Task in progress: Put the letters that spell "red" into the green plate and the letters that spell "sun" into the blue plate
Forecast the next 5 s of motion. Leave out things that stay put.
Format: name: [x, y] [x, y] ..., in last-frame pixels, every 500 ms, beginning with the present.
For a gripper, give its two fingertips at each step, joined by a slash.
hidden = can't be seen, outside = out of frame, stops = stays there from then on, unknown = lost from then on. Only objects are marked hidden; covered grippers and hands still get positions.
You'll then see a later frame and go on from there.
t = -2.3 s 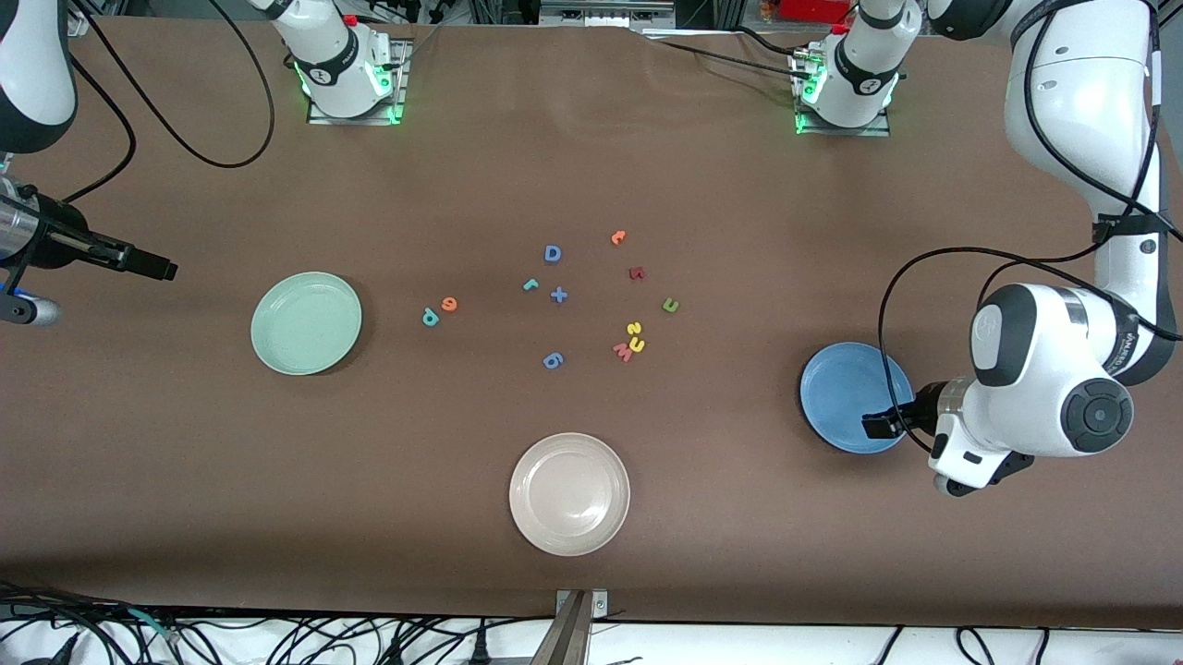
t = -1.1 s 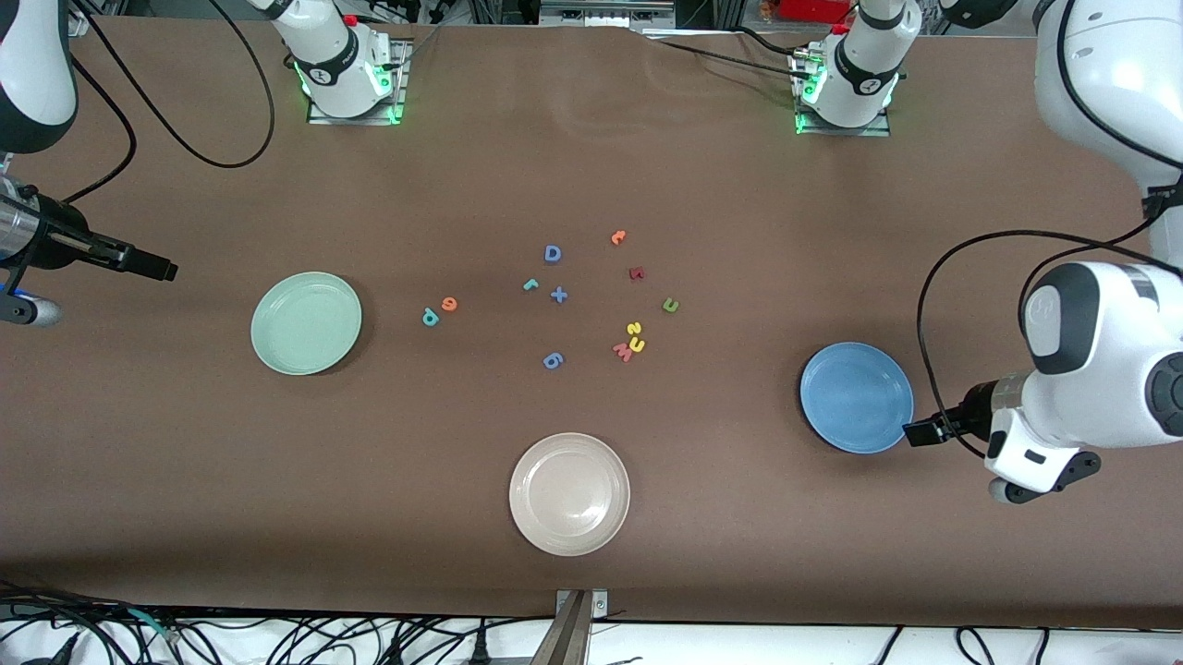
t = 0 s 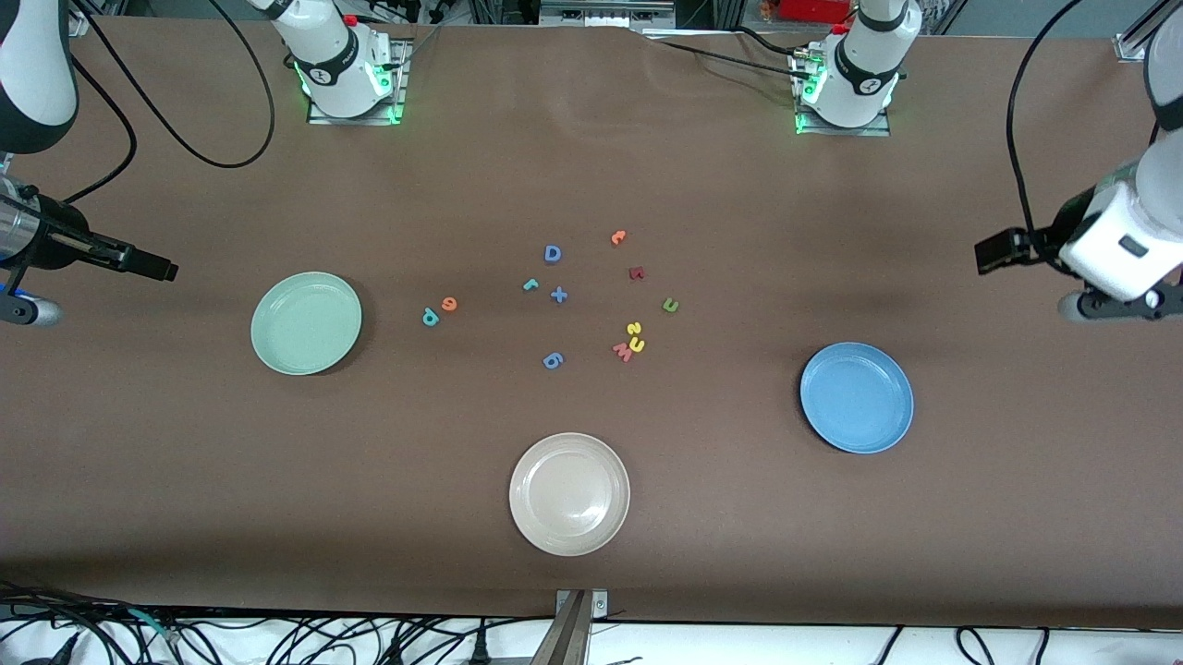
robot's left gripper: [980, 265]/[1057, 260] [969, 256]/[1044, 254] [983, 270]/[1056, 268] [1009, 274]/[1082, 269] [1016, 275]/[1090, 268] [1007, 281]/[1079, 274] stops
robot's right gripper: [113, 255]/[174, 273] [114, 255]/[174, 273] [113, 255]/[174, 274] [113, 255]/[173, 274] [113, 256]/[173, 274] [113, 256]/[173, 274] [113, 256]/[173, 274] [113, 256]/[173, 274] [113, 255]/[173, 275] [165, 266]/[222, 289] [256, 277]/[305, 308]

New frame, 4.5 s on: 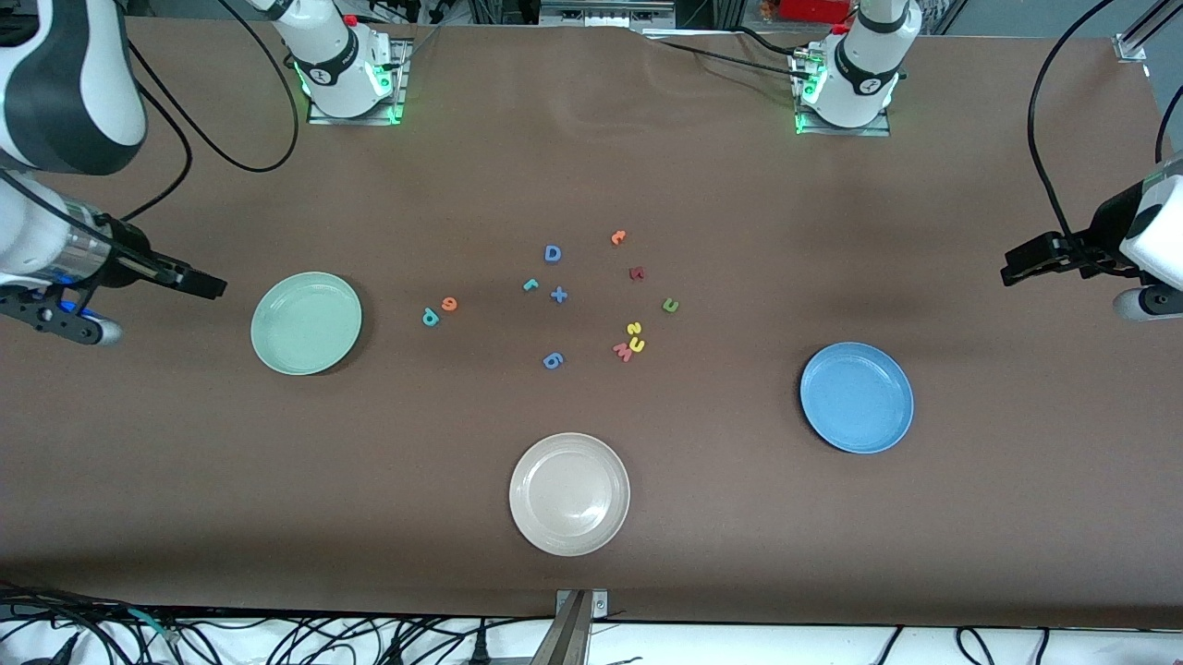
robot's left gripper: [1004, 278]/[1076, 271] [1002, 278]/[1074, 272] [993, 278]/[1066, 273] [993, 278]/[1065, 273] [990, 279]/[1062, 274] [980, 281]/[1051, 277] [978, 281]/[1049, 278] [968, 283]/[1038, 280] [924, 286]/[992, 288] [916, 288]/[984, 290] [864, 298]/[929, 304]
robot's right gripper: [162, 265]/[219, 288] [249, 276]/[299, 307] [347, 295]/[390, 329] [384, 303]/[421, 336] [403, 300]/[436, 332] [409, 303]/[439, 337] [423, 310]/[448, 340] [423, 309]/[447, 337] [427, 310]/[442, 329] [427, 310]/[439, 324] [369, 295]/[383, 309]

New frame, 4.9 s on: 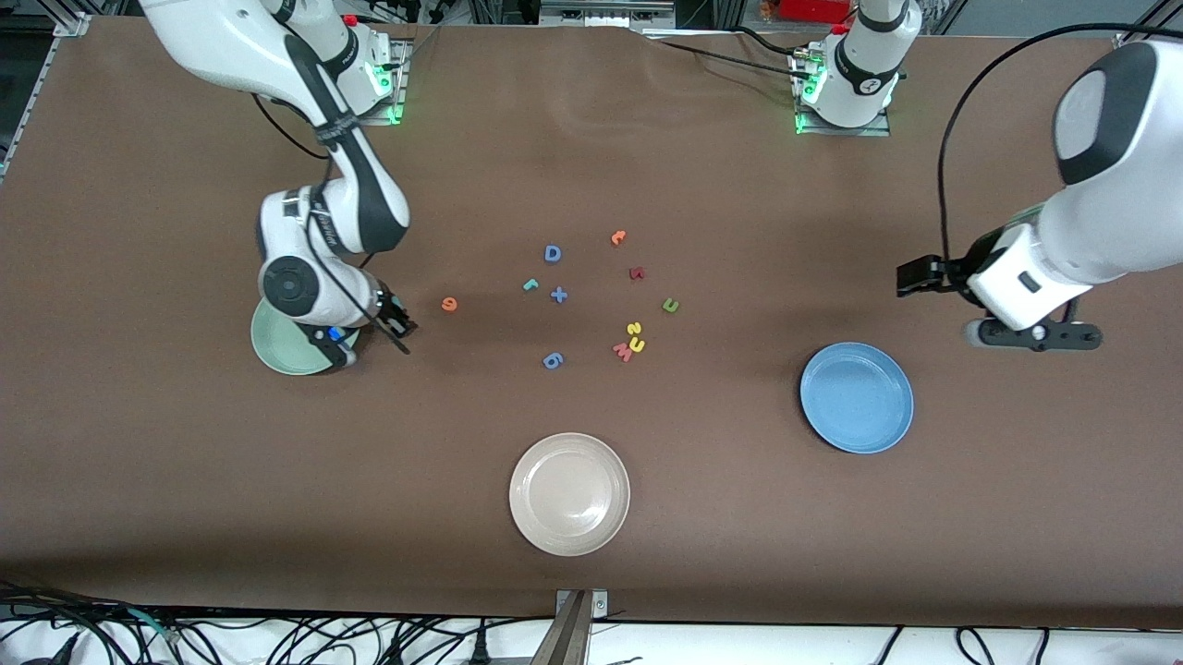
robot's left gripper: [895, 291]/[961, 295] [779, 313]/[839, 318] [695, 326]/[749, 330] [639, 308]/[686, 313] [644, 297]/[690, 306] [651, 301]/[696, 307] [650, 303]/[693, 309] [657, 308]/[679, 311] stops
robot's right gripper: [390, 299]/[403, 313] [319, 289]/[335, 301] [329, 292]/[344, 302] [315, 286]/[350, 310] [364, 283]/[395, 318] [420, 283]/[447, 319] [429, 284]/[454, 318] [441, 288]/[459, 315] [444, 292]/[458, 313] [448, 299]/[455, 310] [440, 301]/[448, 312]

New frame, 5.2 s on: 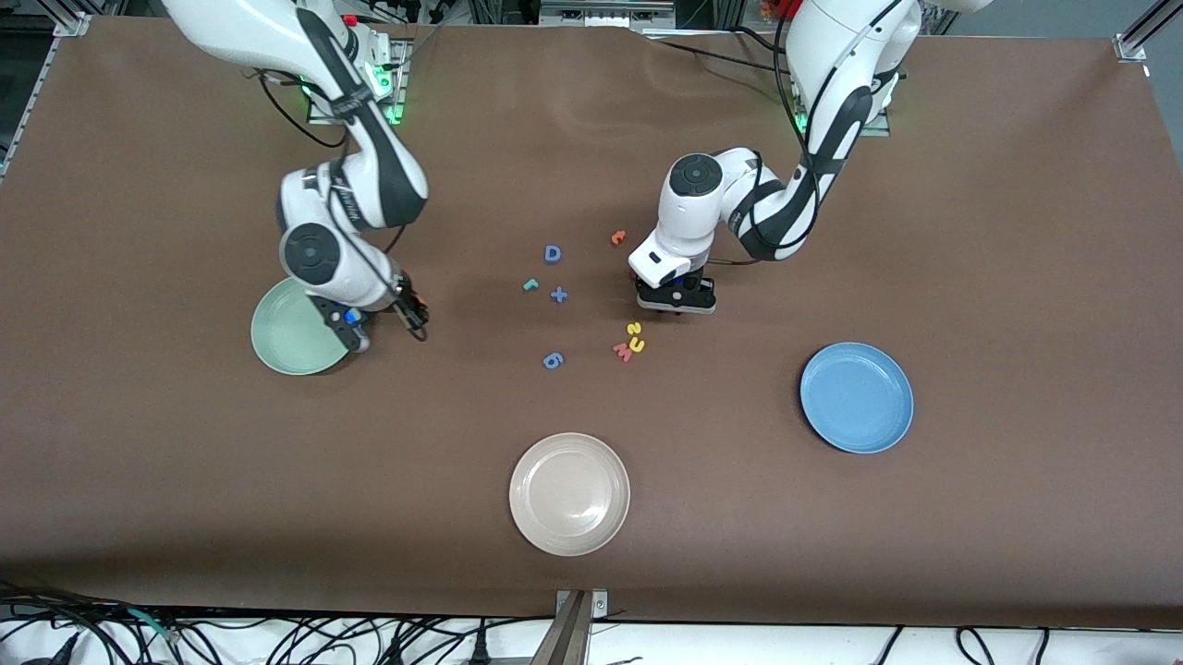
robot's left gripper: [659, 308]/[678, 310] [659, 308]/[679, 309] [657, 302]/[677, 303] [658, 302]/[676, 303] [660, 301]/[675, 302] [679, 308]/[694, 308] [767, 352]/[785, 353] [849, 377]/[868, 380] [843, 389]/[886, 398] [746, 365]/[798, 374] [634, 316]/[683, 319]
robot's right gripper: [413, 297]/[421, 308] [315, 289]/[326, 299] [304, 289]/[315, 297] [294, 292]/[306, 300] [282, 284]/[313, 303] [331, 272]/[366, 304] [448, 271]/[474, 308] [503, 265]/[529, 298] [520, 269]/[540, 294] [523, 273]/[540, 293] [532, 281]/[538, 287]

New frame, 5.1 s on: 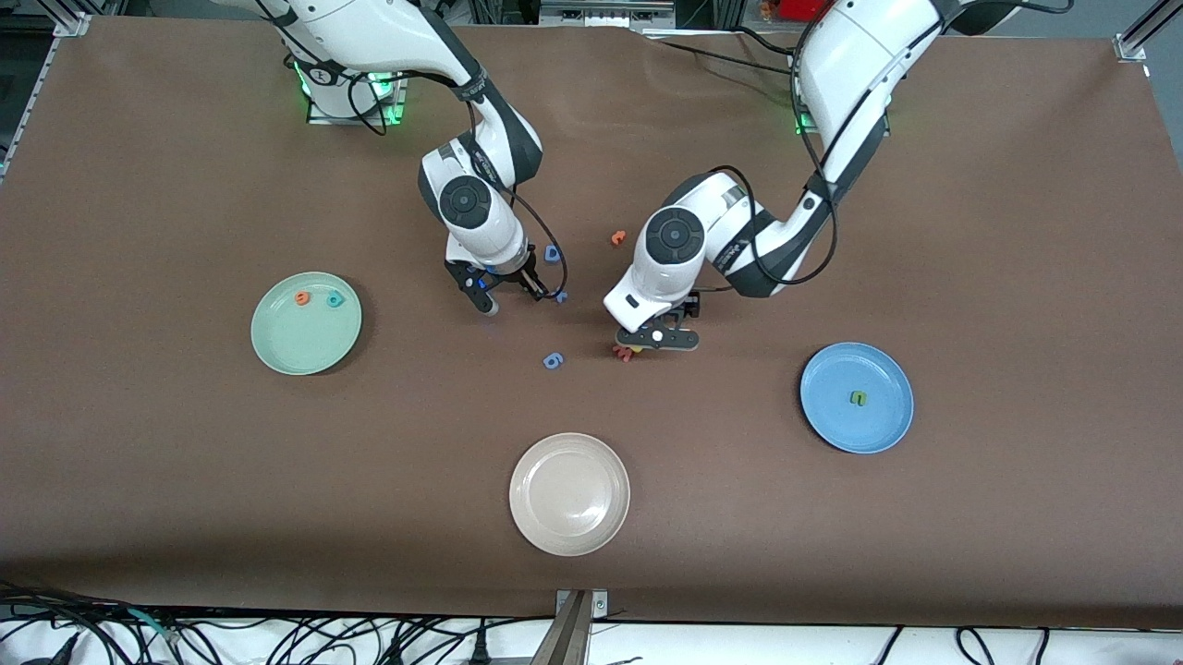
robot's left gripper: [625, 313]/[674, 315] [620, 315]/[665, 318] [615, 321]/[659, 324] [622, 324]/[648, 325] [625, 324]/[639, 325] [666, 347]/[680, 348] [765, 366]/[781, 368] [848, 389]/[863, 391] [841, 397]/[885, 400] [781, 403]/[820, 371] [694, 402]/[711, 355]
robot's right gripper: [532, 281]/[538, 287] [478, 284]/[484, 291] [359, 276]/[366, 283] [278, 283]/[286, 288] [265, 302]/[273, 307] [268, 303]/[281, 311] [246, 301]/[286, 325] [180, 270]/[229, 298] [137, 236]/[199, 261] [148, 268]/[211, 283] [128, 287]/[190, 292]

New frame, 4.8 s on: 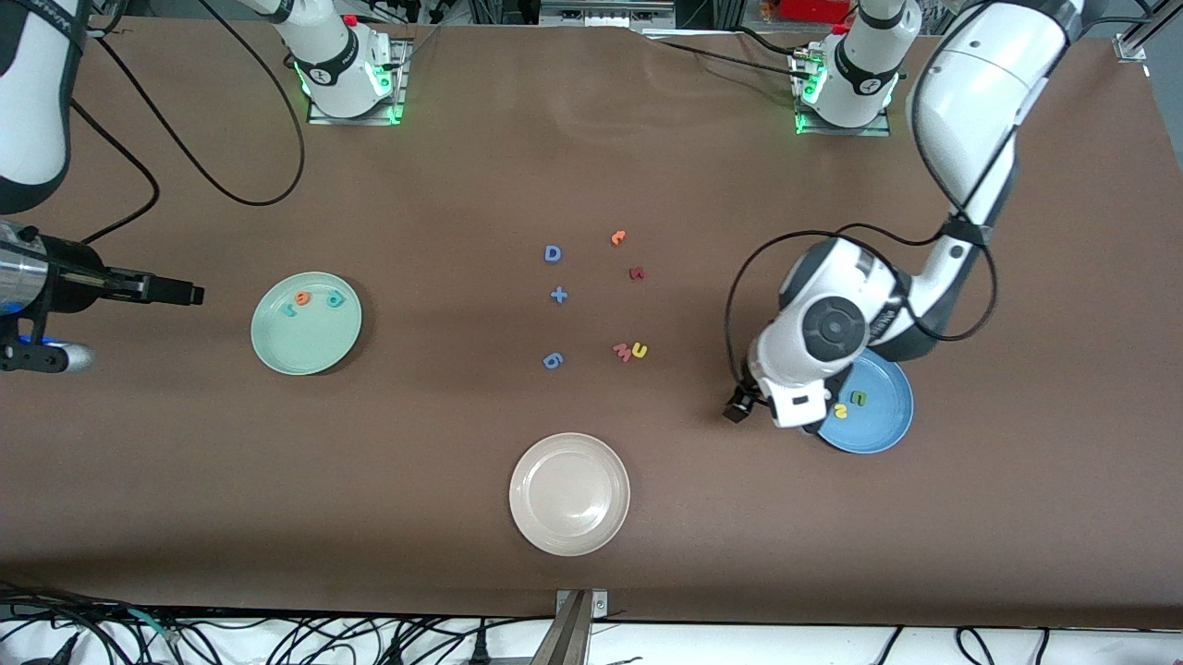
robot's left gripper: [731, 404]/[757, 361] [658, 391]/[668, 344] [648, 372]/[652, 327] [643, 362]/[646, 319] [639, 366]/[642, 324] [634, 372]/[637, 330] [633, 366]/[634, 343] [633, 366]/[636, 344] stops

